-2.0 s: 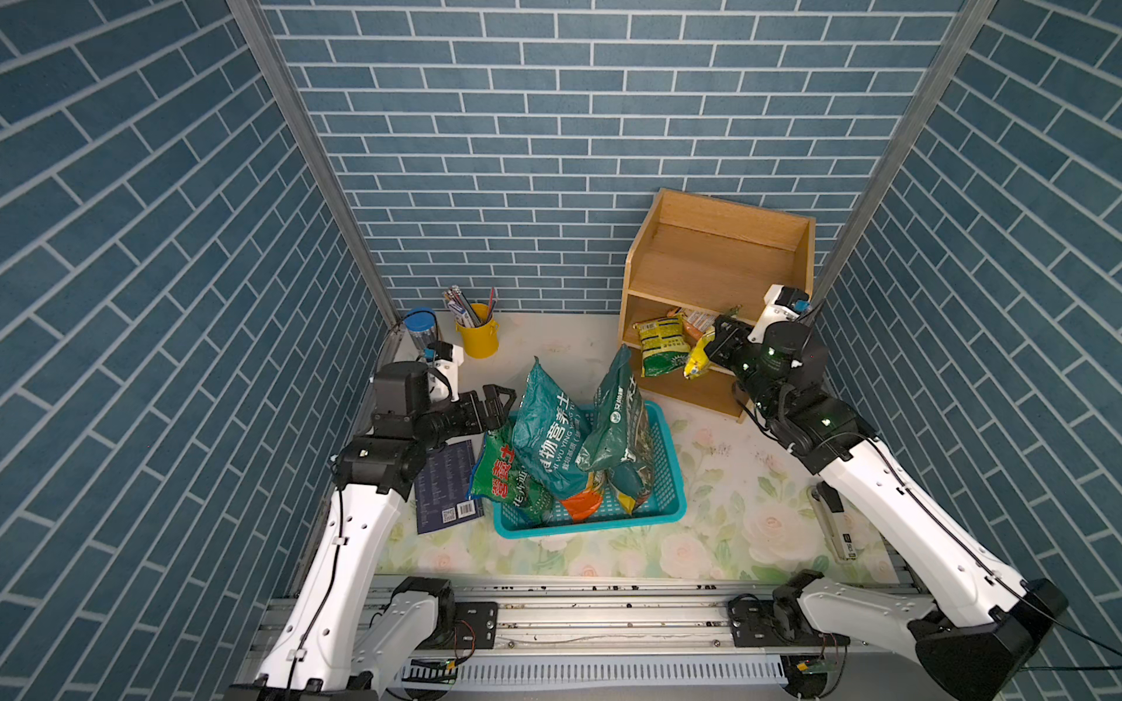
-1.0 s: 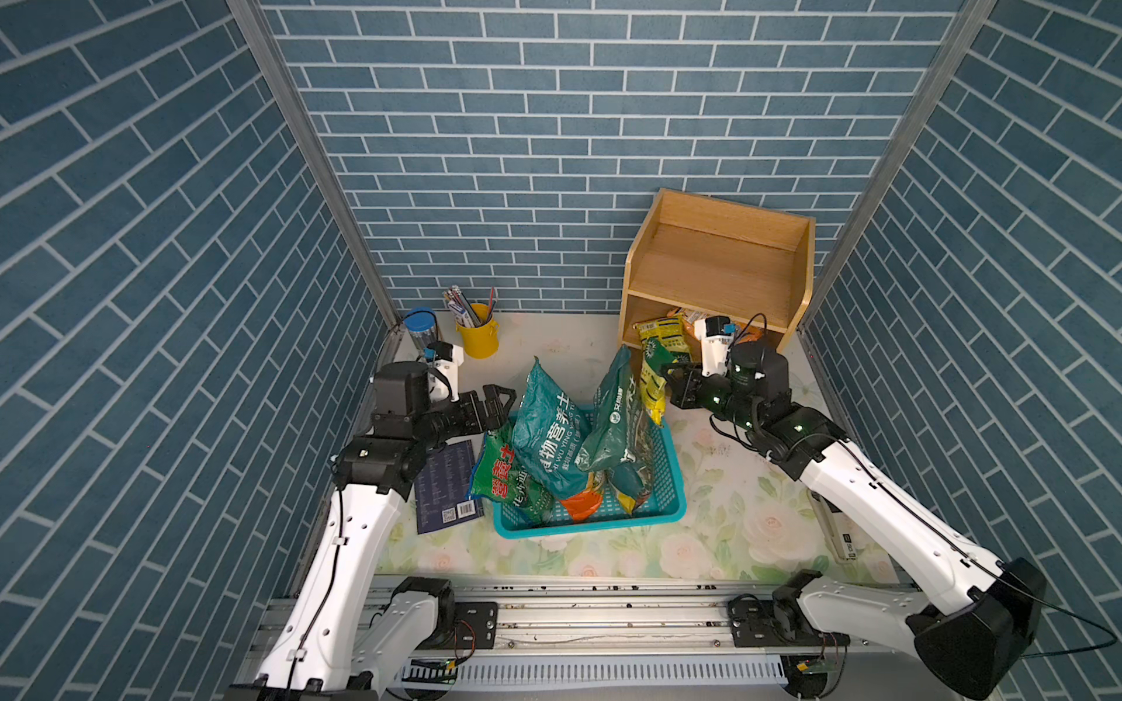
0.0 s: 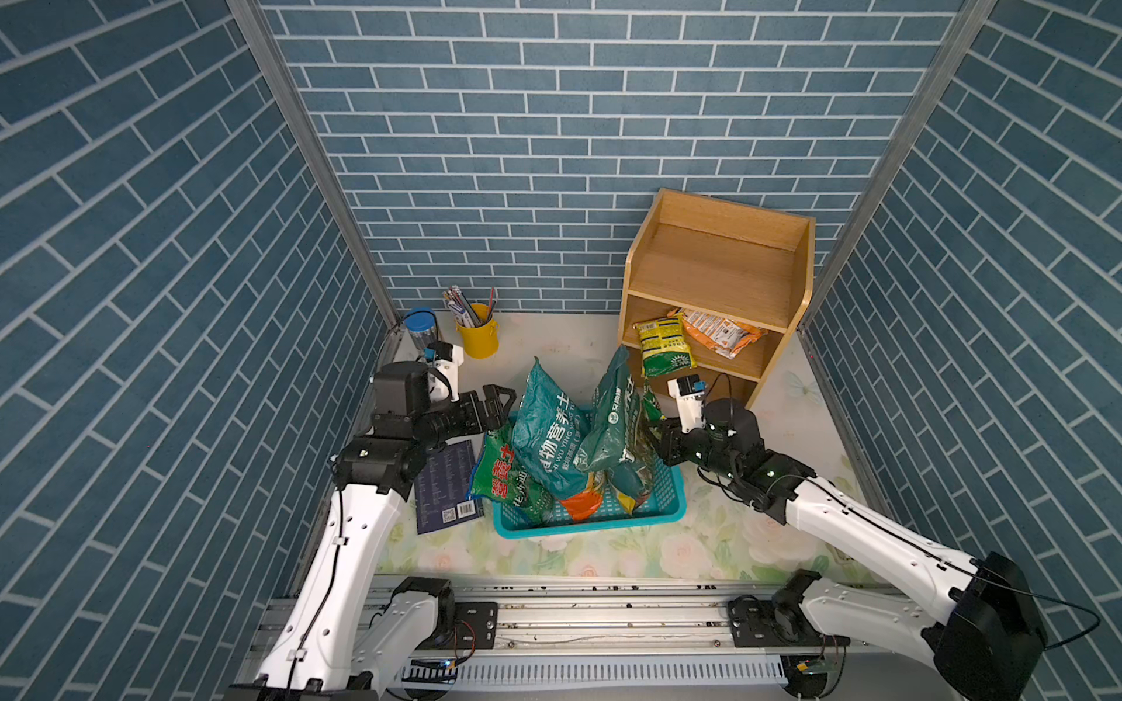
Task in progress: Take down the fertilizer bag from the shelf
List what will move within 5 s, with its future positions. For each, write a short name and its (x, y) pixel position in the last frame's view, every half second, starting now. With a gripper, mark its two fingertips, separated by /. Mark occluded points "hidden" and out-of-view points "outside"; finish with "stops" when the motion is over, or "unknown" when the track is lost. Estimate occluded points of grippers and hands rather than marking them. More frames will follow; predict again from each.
green and yellow fertilizer bag: (663, 347) (663, 347) (663, 347) (663, 347) (663, 347) (663, 347) (660, 347) (658, 347) (669, 348) (674, 371) (647, 403)
right gripper: (649, 433)/(650, 426) (687, 435)/(685, 410) (664, 440)/(666, 430) (657, 440)/(659, 431) (675, 417)/(670, 392) (670, 384)/(673, 363) (667, 368)/(674, 351) (665, 364)/(672, 353) (675, 358)/(678, 351) (674, 370)/(678, 363) (648, 399)/(653, 392)

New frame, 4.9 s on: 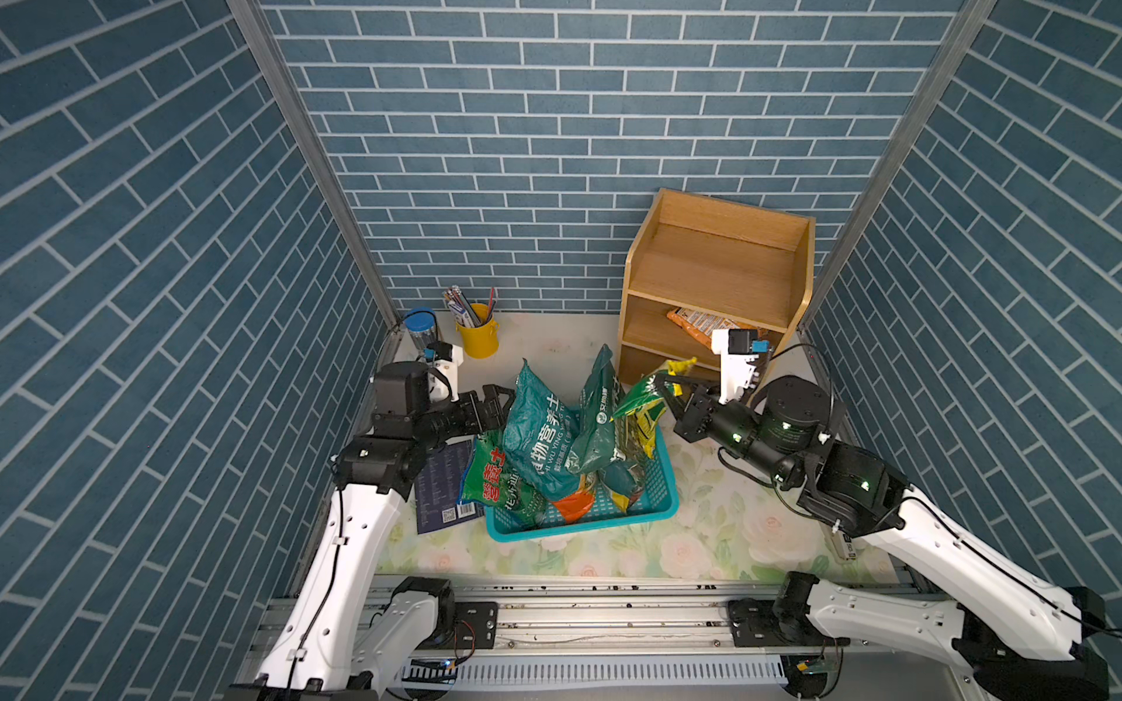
green and yellow fertilizer bag: (654, 387) (621, 466) (619, 503) (642, 494) (642, 494) (622, 493) (643, 498) stops
right gripper: (656, 386)/(661, 379) (619, 454)/(622, 447) (615, 496)/(619, 489) (642, 482)/(645, 477) (638, 484)/(642, 479) (622, 479)/(626, 474) (651, 494)/(655, 488) (639, 488)/(640, 477) (671, 464)/(659, 425) (691, 405)/(694, 378) (703, 370)/(715, 350)

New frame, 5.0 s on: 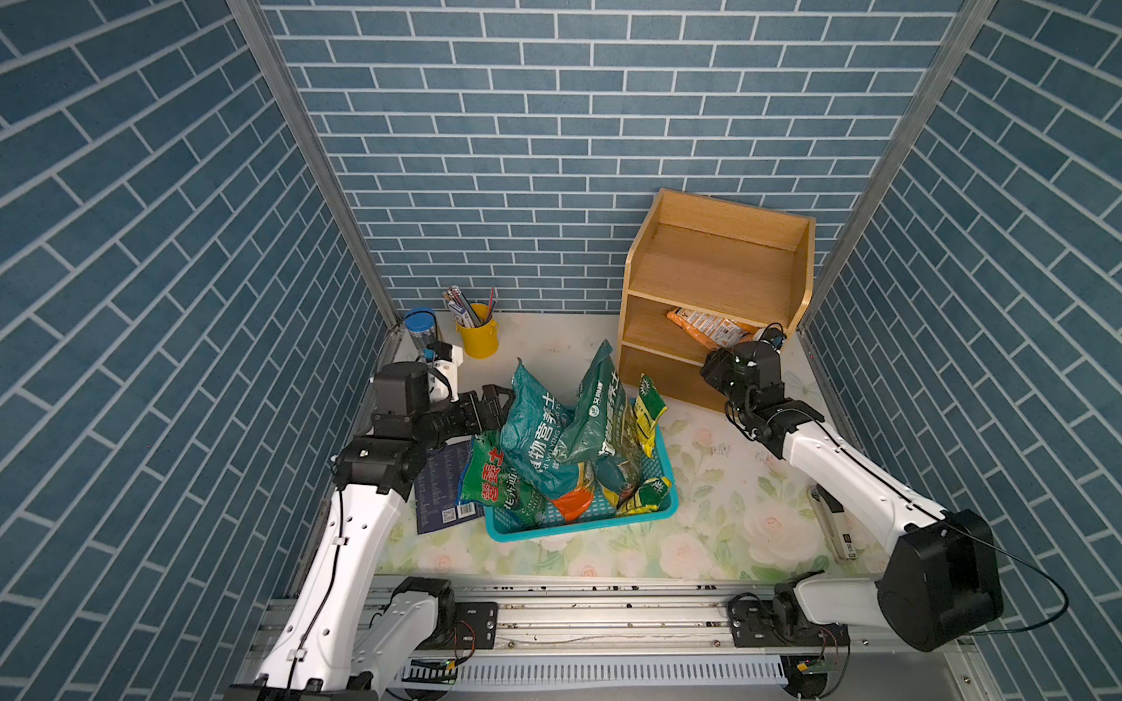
orange and white fertilizer bag: (715, 331) (715, 331) (715, 331) (715, 328) (717, 331) (707, 351) (697, 370) (652, 399) (624, 415) (607, 441) (592, 474)
right gripper: (703, 370)/(715, 350) (709, 370)/(727, 350) (708, 362)/(727, 345) (707, 349)/(715, 342) (693, 350)/(699, 345) (700, 347)/(707, 340) (708, 344)/(715, 335) (668, 363)/(675, 355) (628, 388)/(635, 381) (602, 417)/(609, 411) (582, 445)/(589, 440)

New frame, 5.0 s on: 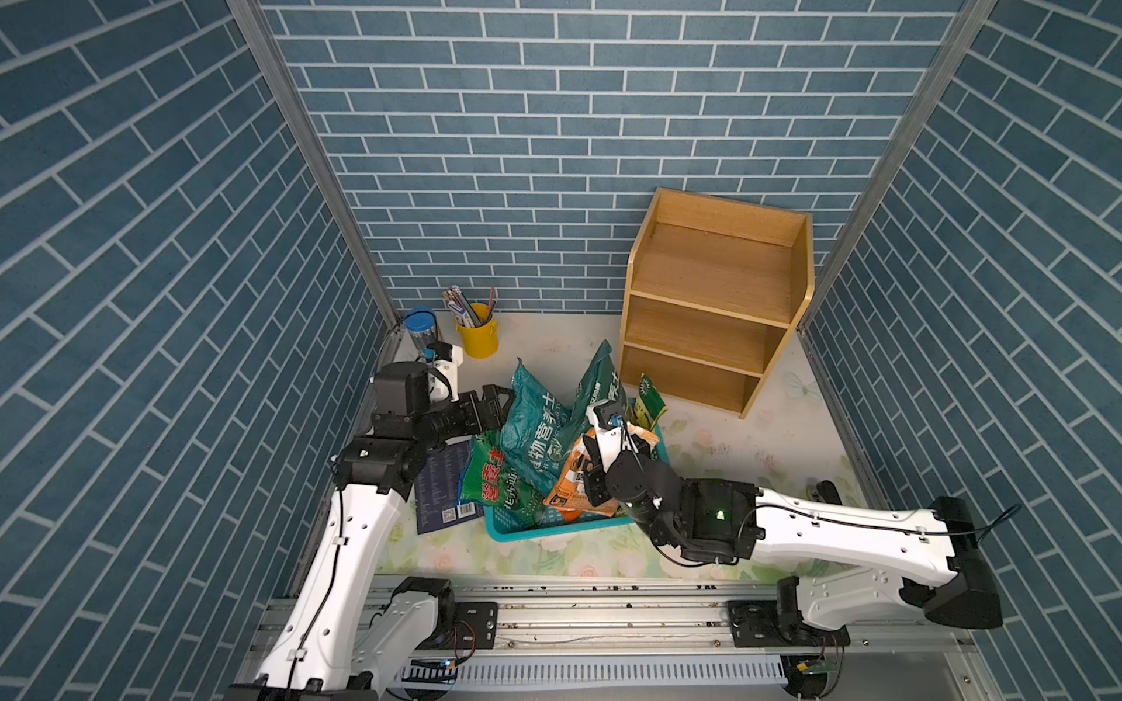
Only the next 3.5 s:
left gripper: (515, 393)/(505, 421) (515, 393)/(505, 421) (515, 393)/(505, 421) (512, 393)/(501, 422) (449, 436)/(465, 433) (386, 479)/(428, 443) (391, 445)/(441, 420) (412, 417)/(462, 406)
right gripper: (584, 443)/(591, 438) (561, 464)/(568, 459) (554, 470)/(563, 466) (554, 489)/(600, 477) (635, 452)/(691, 448) (717, 416)/(783, 419) (737, 411)/(800, 416) (736, 414)/(797, 418)

